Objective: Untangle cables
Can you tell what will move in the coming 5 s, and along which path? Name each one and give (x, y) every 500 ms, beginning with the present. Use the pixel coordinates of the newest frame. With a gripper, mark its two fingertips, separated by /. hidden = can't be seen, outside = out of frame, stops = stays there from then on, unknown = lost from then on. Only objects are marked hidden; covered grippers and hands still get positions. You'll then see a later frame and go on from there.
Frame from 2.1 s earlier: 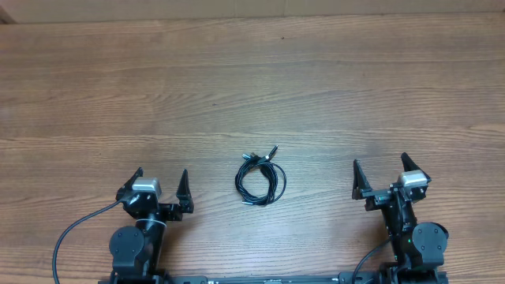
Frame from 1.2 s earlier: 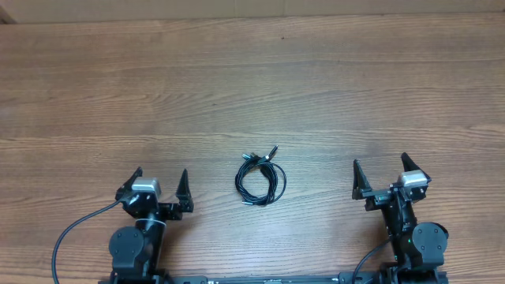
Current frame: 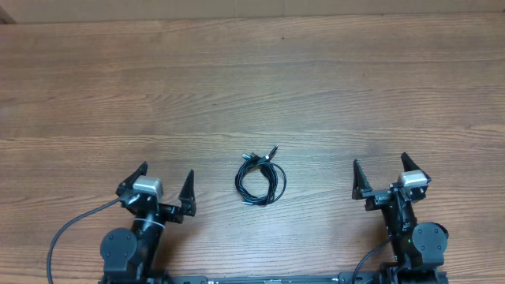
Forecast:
coiled black cable bundle: (260, 180) (260, 180) (260, 180) (260, 180) (260, 180) (260, 180) (260, 181) (258, 178) (257, 173) (258, 162) (260, 154)
robot's left gripper: (148, 164)/(190, 171) (146, 158)/(190, 164) (174, 168)/(214, 175) (213, 169)/(248, 168) (220, 192)/(242, 180) (218, 191)/(241, 181) (226, 185)/(250, 178) (236, 185)/(238, 185) (233, 172)/(234, 172) (234, 166)/(235, 166) (238, 159)/(239, 159)
robot's right gripper: (357, 161)/(400, 154) (357, 161)/(400, 154) (357, 161)/(400, 154) (357, 161)/(400, 154) (357, 161)/(400, 154) (357, 161)/(400, 154) (357, 161)/(400, 154) (357, 161)/(400, 154) (357, 161)/(400, 154) (357, 161)/(400, 154) (355, 161)/(384, 161)

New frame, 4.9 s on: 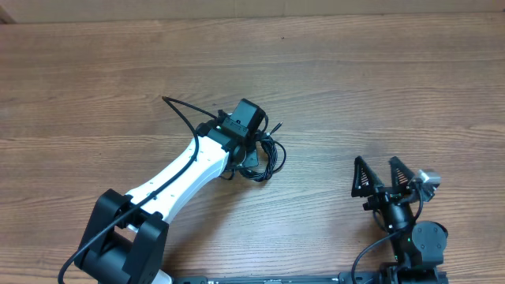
coiled black cable bundle: (260, 156) (262, 147) (263, 143) (264, 141) (275, 143) (274, 143) (273, 144) (270, 147) (264, 146) (260, 142) (254, 139)
robot's left gripper: (238, 159)/(239, 159) (240, 151)/(241, 151) (242, 149)/(243, 148) (242, 148)/(243, 148) (256, 149)/(257, 148) (258, 138)/(265, 135) (244, 135)/(266, 129) (259, 136)/(260, 136) (245, 142)/(245, 142) (245, 138)/(245, 138) (236, 138)/(236, 138)
robot's right gripper: (359, 159)/(391, 158) (336, 162)/(361, 165) (312, 149)/(330, 150) (274, 160)/(285, 167) (274, 149)/(274, 149) (268, 156)/(269, 156) (268, 157)/(268, 157) (266, 163)/(267, 163) (272, 162)/(274, 162) (265, 170)/(270, 169) (259, 164)/(265, 160)

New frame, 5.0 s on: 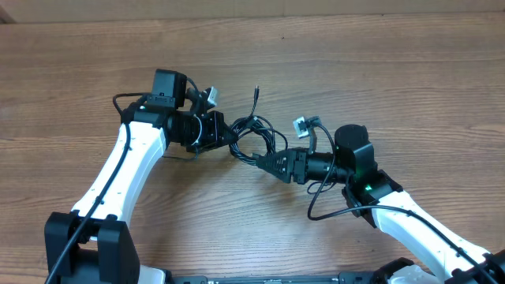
coiled black cable bundle: (254, 139) (251, 142) (254, 143) (259, 143) (262, 149) (262, 149) (263, 151) (270, 154) stops
robot's left gripper: (235, 138)/(236, 138) (232, 142)/(232, 142) (235, 140)/(236, 140) (246, 141)/(246, 141) (245, 145)/(245, 145) (241, 144)/(241, 144) (250, 147)/(250, 147) stops
robot's right gripper: (259, 162)/(266, 159) (267, 149)/(279, 150) (278, 135)/(286, 149) (282, 126)/(282, 126) (274, 113)/(276, 116) (277, 145)/(287, 161) (282, 126)/(285, 131) (282, 119)/(282, 119) (282, 125)/(287, 127) (285, 160)/(296, 160) (279, 168)/(290, 165)

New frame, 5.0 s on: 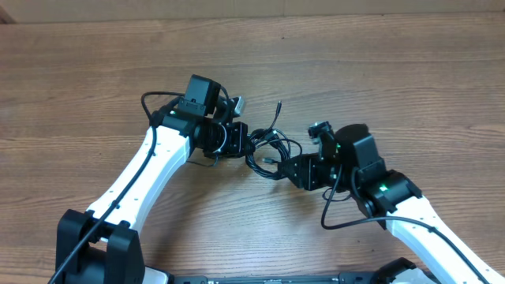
coiled black cable bundle: (269, 151) (269, 151) (270, 151) (259, 166) (221, 227) (212, 247) (215, 240) (221, 222) (227, 204) (229, 168) (228, 158)
robot's left gripper: (253, 149)/(253, 149) (253, 149)/(253, 149) (261, 147)/(262, 147) (259, 144)/(259, 144) (249, 137)/(249, 137) (207, 173)/(241, 161) (192, 230)/(227, 207) (212, 243)/(238, 217) (231, 212)/(231, 211) (217, 165)/(247, 145) (211, 171)/(228, 152)
robot's right gripper: (280, 167)/(291, 164) (278, 167)/(287, 164) (284, 164)/(284, 164) (260, 185)/(260, 185) (260, 168)/(260, 168) (272, 165)/(281, 161) (290, 160)/(301, 159) (316, 158)/(327, 158) stops

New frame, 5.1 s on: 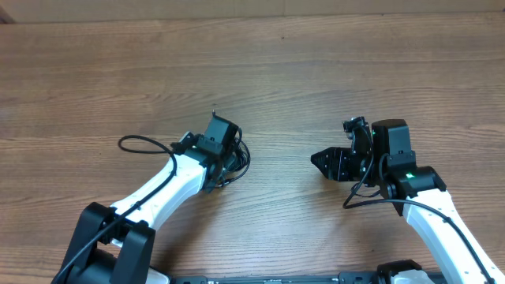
coiled black cable bundle: (228, 158) (229, 159) (240, 155) (256, 147) (260, 147) (260, 149) (258, 153) (257, 154) (257, 155) (259, 156) (247, 151)
robot's left gripper: (208, 177)/(222, 159) (209, 166)/(210, 165) (225, 145)/(226, 145) (240, 148)/(241, 148) (246, 151)/(246, 151) (245, 154)/(246, 154) (247, 146)/(247, 145) (253, 136)/(253, 135) (248, 146)/(249, 145) (242, 155)/(243, 155) (243, 153)/(243, 151)
robot's right gripper: (313, 159)/(328, 158) (313, 164)/(327, 164) (298, 168)/(308, 168) (288, 152)/(298, 155) (266, 154)/(278, 155) (266, 145)/(266, 145) (259, 166)/(260, 166) (252, 166)/(252, 165) (255, 166)/(256, 165) (263, 155)/(263, 155) (262, 142)/(262, 142)

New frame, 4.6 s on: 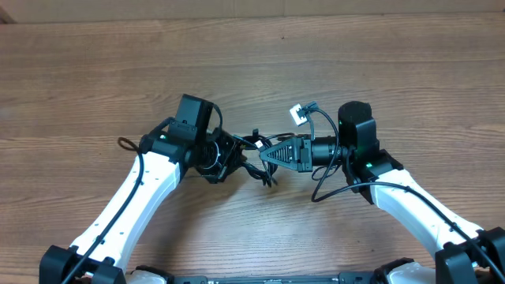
coiled black cable bundle: (259, 156) (244, 149) (232, 144) (231, 145) (229, 146) (235, 149) (246, 145) (262, 130) (258, 137) (247, 151) (245, 151)
robot's left gripper: (241, 160)/(241, 159) (244, 152)/(244, 151) (216, 165)/(216, 164) (213, 164)/(213, 164) (214, 165)/(214, 164) (221, 167)/(221, 167) (226, 162)/(226, 162) (248, 139)/(248, 138) (249, 126)/(250, 125) (220, 160)/(235, 141) (202, 174)/(226, 147)
robot's right gripper: (263, 154)/(263, 154) (263, 140)/(263, 140) (273, 119)/(276, 119) (263, 141)/(274, 139) (247, 154)/(265, 144) (254, 147)/(264, 141) (271, 153)/(271, 153) (292, 143)/(292, 143) (284, 149)/(284, 149) (279, 145)/(285, 145) (268, 144)/(297, 146)

